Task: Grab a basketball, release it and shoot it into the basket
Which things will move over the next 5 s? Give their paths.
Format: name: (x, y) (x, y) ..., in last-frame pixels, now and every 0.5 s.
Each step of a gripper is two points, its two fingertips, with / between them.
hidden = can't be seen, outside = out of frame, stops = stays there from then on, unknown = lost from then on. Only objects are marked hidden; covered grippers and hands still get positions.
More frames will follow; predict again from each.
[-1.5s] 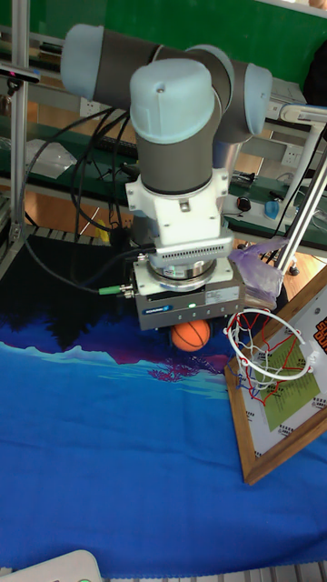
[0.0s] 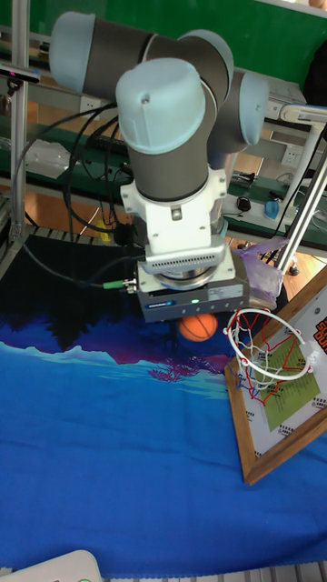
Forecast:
small orange basketball: (198, 323) (215, 346) (233, 369) (233, 400) (175, 451) hidden hidden hidden hidden hidden hidden
robot gripper: (179, 333)/(219, 327) (195, 331)/(236, 324) (211, 328)/(252, 321) (224, 325)/(262, 319) (224, 325)/(247, 321) (185, 332)/(220, 327) (154, 338)/(198, 331) (140, 343)/(173, 338) (126, 349)/(147, 345) (117, 362)/(132, 359) (116, 386)/(131, 383)

